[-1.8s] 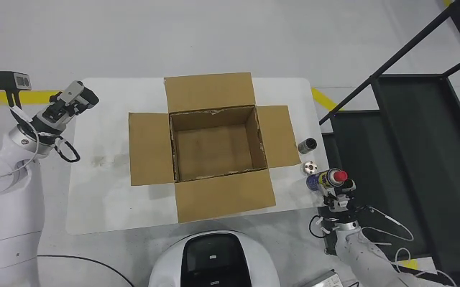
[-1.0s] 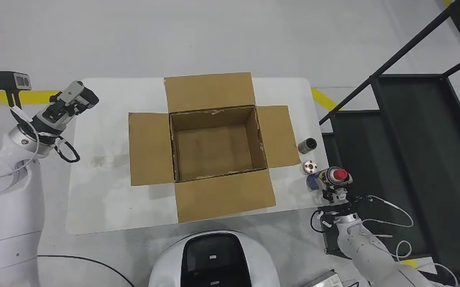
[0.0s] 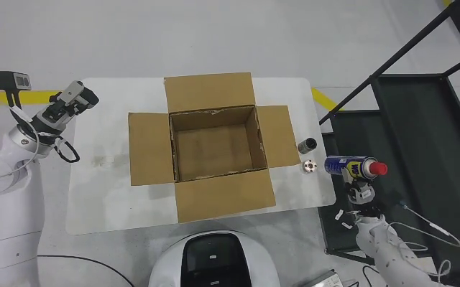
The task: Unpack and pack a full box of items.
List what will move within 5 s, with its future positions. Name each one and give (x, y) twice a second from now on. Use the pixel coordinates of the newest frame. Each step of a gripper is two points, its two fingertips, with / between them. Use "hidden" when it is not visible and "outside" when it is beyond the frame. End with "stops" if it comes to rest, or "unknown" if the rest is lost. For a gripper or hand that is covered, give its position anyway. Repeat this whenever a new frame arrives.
blue spray can with red cap: (354, 166) (347, 151) (338, 143) (327, 140) (316, 137) (312, 136) (312, 136) (298, 135) (284, 134) (284, 134) (272, 135)
robot's right gripper: (343, 167)/(357, 159) (333, 148)/(346, 138) (333, 147)/(346, 137) (306, 141)/(320, 128) (299, 142)/(313, 127) (299, 142)/(313, 127) (299, 142)/(313, 127) (292, 141)/(306, 126) (272, 143)/(283, 126) (272, 143)/(283, 126) (265, 145)/(275, 126)

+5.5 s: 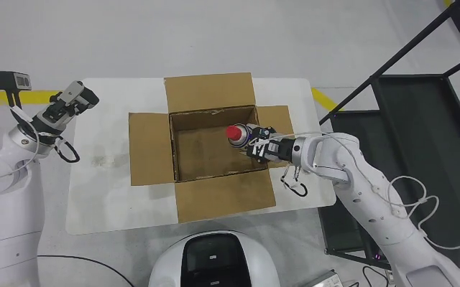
blue spray can with red cap: (241, 136) (237, 138) (226, 143) (221, 153) (218, 164) (217, 169) stops
robot's right gripper: (240, 153)/(245, 133) (237, 157)/(242, 136) (222, 159)/(223, 141) (222, 171)/(222, 139) (220, 164)/(225, 125) (267, 155)/(289, 119) (269, 157)/(292, 121) (285, 164)/(305, 136) (300, 169)/(327, 154) (296, 172)/(323, 159) (296, 169)/(314, 161)

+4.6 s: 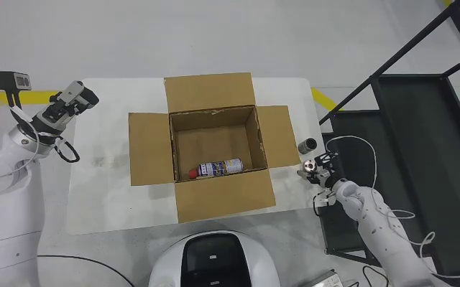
round silver flange: (310, 166) (309, 166) (312, 161) (317, 142) (302, 133) (273, 131) (219, 133) hidden (205, 153) stops
robot's right gripper: (296, 173)/(322, 160) (299, 166)/(311, 161) (303, 165)/(312, 160) (304, 143)/(315, 135) (290, 137)/(300, 127) (265, 135)/(273, 122) (208, 144)/(212, 130) (199, 149)/(202, 136) (198, 159)/(204, 130) (203, 162)/(206, 121) (259, 149)/(275, 109)

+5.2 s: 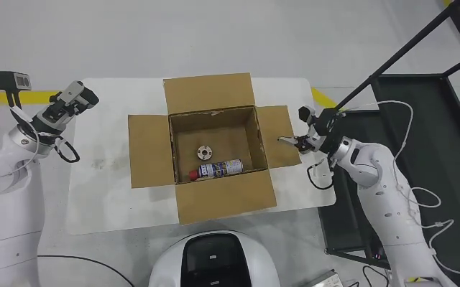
dark metal cylinder: (307, 146) (307, 146) (307, 146) (307, 146) (295, 135) (284, 124) (271, 117) (252, 125) (234, 134) (227, 140) (224, 144)
robot's left gripper: (94, 88)/(79, 85) (94, 88)/(79, 85) (94, 88)/(79, 85) (94, 88)/(79, 85) (94, 88)/(79, 85) (94, 88)/(79, 85) (94, 88)/(79, 85) (94, 88)/(79, 85) (94, 88)/(79, 85) (97, 91)/(85, 87) (104, 114)/(102, 105)
robot's right gripper: (278, 142)/(298, 109) (282, 139)/(305, 108) (302, 156)/(326, 135) (295, 152)/(318, 135) (296, 148)/(308, 141) (312, 119)/(320, 112) (261, 123)/(267, 111) (257, 123)/(263, 110) (226, 142)/(228, 131) (220, 149)/(223, 136) (213, 153)/(218, 116)

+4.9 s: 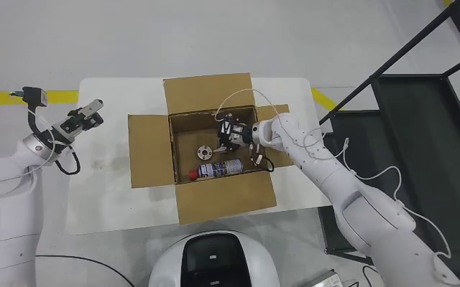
robot's left gripper: (101, 110)/(100, 102) (125, 125)/(119, 112) (141, 122)/(126, 111) (173, 123)/(166, 119) (185, 133)/(191, 135) (167, 112)/(167, 115) (136, 104)/(140, 110) (145, 107)/(154, 121) (147, 100)/(155, 116) (146, 101)/(155, 116) (150, 94)/(162, 101)
robot's right gripper: (214, 155)/(221, 120) (222, 166)/(227, 125) (223, 165)/(228, 126) (293, 111)/(292, 112) (299, 127)/(294, 137) (292, 125)/(273, 127) (238, 148)/(238, 140) (244, 142)/(243, 136) (274, 149)/(267, 145) (275, 146)/(268, 144) (285, 160)/(284, 175)

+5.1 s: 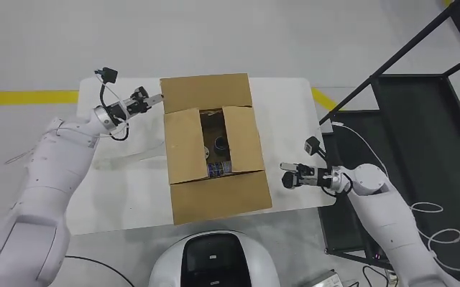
robot's left gripper: (151, 92)/(163, 98) (165, 99)/(174, 98) (175, 92)/(181, 96) (177, 110)/(184, 123) (175, 121)/(181, 138) (164, 112)/(166, 125) (139, 108)/(136, 121) (135, 111)/(131, 124) (126, 117)/(121, 129) (127, 117)/(119, 123) (128, 145)/(95, 137)
robot's right gripper: (282, 164)/(281, 179) (269, 173)/(273, 190) (275, 156)/(266, 181) (288, 139)/(270, 171) (283, 121)/(263, 151) (269, 120)/(255, 139) (268, 124)/(255, 141) (261, 114)/(253, 134) (253, 116)/(250, 135) stops

